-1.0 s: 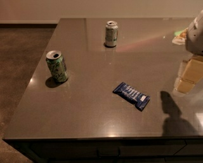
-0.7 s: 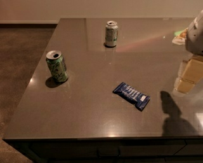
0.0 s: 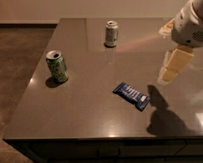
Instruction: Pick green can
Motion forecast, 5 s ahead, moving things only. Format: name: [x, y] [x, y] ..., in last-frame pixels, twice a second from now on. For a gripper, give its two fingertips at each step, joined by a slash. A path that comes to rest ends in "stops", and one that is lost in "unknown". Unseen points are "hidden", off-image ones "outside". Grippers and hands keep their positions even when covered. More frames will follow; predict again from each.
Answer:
green soda can: [57, 67] [57, 67] [57, 67] [57, 67] [57, 67] [57, 67] [57, 67] [57, 67] [57, 67] [58, 66] [60, 62]
robot gripper: [162, 83]/[160, 32] [141, 75]/[142, 28] [118, 71]/[122, 28] [99, 72]/[107, 31] [81, 73]/[93, 34] [68, 76]/[81, 38] [55, 79]/[70, 41] [47, 80]/[63, 46] [47, 77]/[60, 48] [50, 69]/[58, 54] [52, 66]/[60, 50]

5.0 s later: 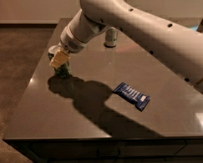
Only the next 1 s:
green soda can: [60, 62] [59, 54] [57, 46]
robot gripper: [52, 66]/[60, 50] [52, 59]/[59, 42] [51, 52]/[57, 32]

